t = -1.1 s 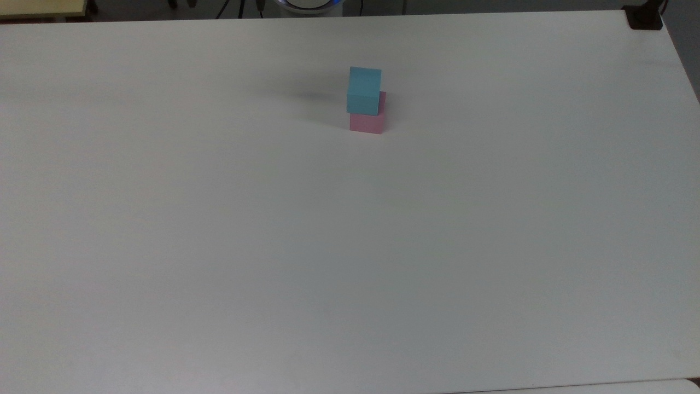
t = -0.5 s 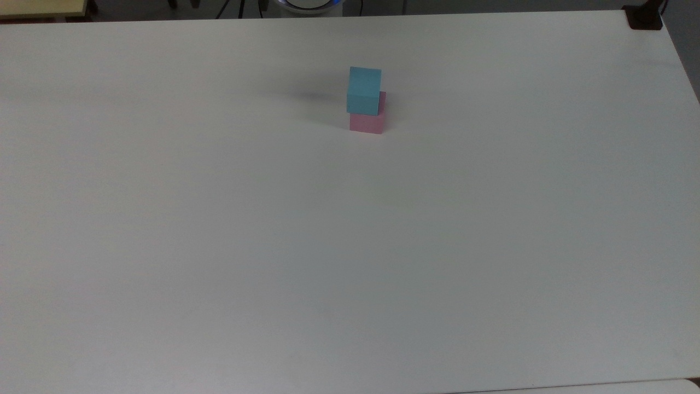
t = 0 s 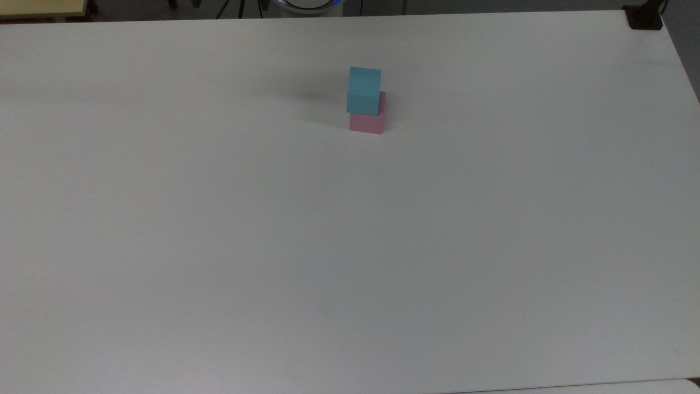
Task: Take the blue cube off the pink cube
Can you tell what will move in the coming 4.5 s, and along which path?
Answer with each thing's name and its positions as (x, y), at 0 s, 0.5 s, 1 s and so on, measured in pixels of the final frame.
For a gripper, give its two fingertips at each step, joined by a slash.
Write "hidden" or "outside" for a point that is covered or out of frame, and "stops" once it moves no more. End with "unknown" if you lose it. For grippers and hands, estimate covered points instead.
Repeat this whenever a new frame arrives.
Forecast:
blue cube: (364, 91) (364, 91) (364, 91) (364, 91) (365, 94) (366, 98) (339, 134) (325, 166) (319, 180) (318, 181)
black robot gripper: (197, 8)/(265, 10) (238, 20)/(303, 22) (303, 55)/(360, 59) (329, 83)/(381, 89) (337, 91)/(384, 97) (346, 100)/(385, 105) (320, 140)/(357, 142) (301, 169)/(346, 170) (292, 177)/(345, 178) (272, 111)/(332, 117)

